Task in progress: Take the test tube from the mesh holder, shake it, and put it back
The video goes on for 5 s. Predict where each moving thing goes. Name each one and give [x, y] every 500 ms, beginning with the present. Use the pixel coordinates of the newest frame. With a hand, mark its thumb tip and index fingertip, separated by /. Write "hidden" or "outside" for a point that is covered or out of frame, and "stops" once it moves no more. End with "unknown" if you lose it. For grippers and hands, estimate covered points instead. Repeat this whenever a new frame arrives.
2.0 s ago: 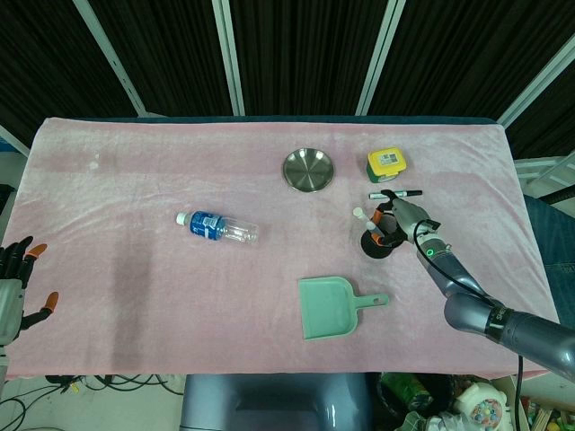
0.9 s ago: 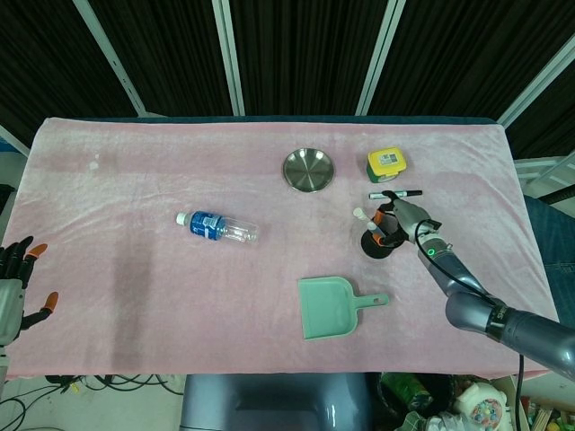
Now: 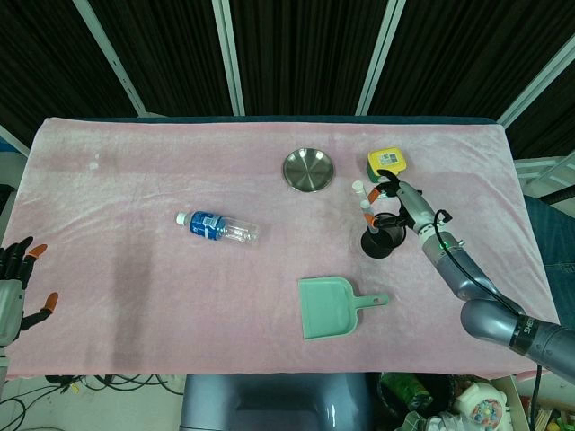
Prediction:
test tube with white stopper: [367, 208] [373, 175] [393, 177] [381, 198] [368, 190] [387, 162] [376, 179] [383, 189] [357, 189] [375, 177] [374, 181]
right robot hand: [366, 214]/[369, 202] [367, 183]/[373, 168] [385, 185]/[385, 171] [376, 204]/[375, 191] [366, 196]/[369, 182] [380, 170]/[381, 155] [367, 189]/[369, 172] [380, 196]/[380, 184] [354, 200]/[358, 184] [370, 186]/[369, 171] [367, 189]/[366, 176]

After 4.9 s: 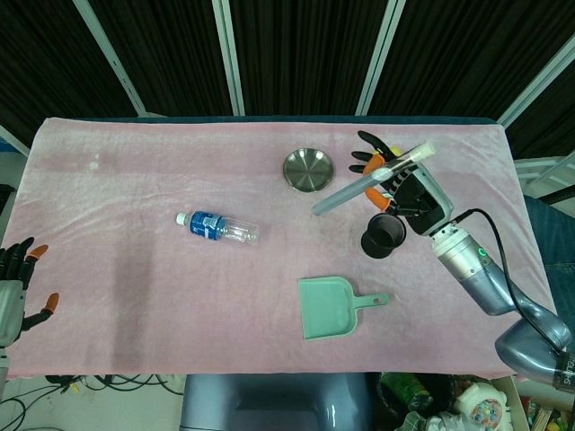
test tube with white stopper: [374, 179] [376, 189] [404, 182] [425, 170] [376, 174] [394, 173] [446, 173] [397, 183] [382, 188] [387, 203] [391, 203]
right robot hand: [367, 188]/[365, 174] [371, 195]/[373, 182] [401, 188]/[405, 176] [420, 178]/[427, 166] [369, 185]/[376, 168] [387, 183]/[389, 169] [443, 181]/[449, 168] [393, 191]/[398, 176] [376, 197]/[377, 182] [385, 211]/[389, 194] [389, 212]/[394, 198]

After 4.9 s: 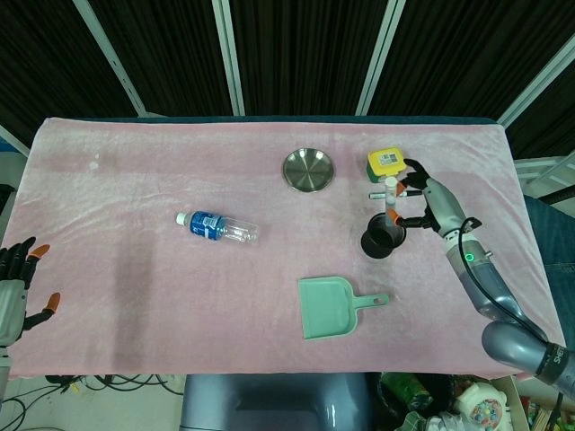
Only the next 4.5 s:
test tube with white stopper: [391, 201] [391, 210] [390, 219] [386, 223] [384, 226] [381, 230] [377, 228] stops
right robot hand: [389, 210]/[394, 196] [390, 218]/[394, 205] [389, 226]/[393, 214] [384, 231]/[388, 219] [382, 235]/[387, 223] [380, 237]/[382, 226] [380, 239]/[377, 223] [389, 228]/[388, 207] [431, 256]/[433, 219] [470, 287]/[476, 234]

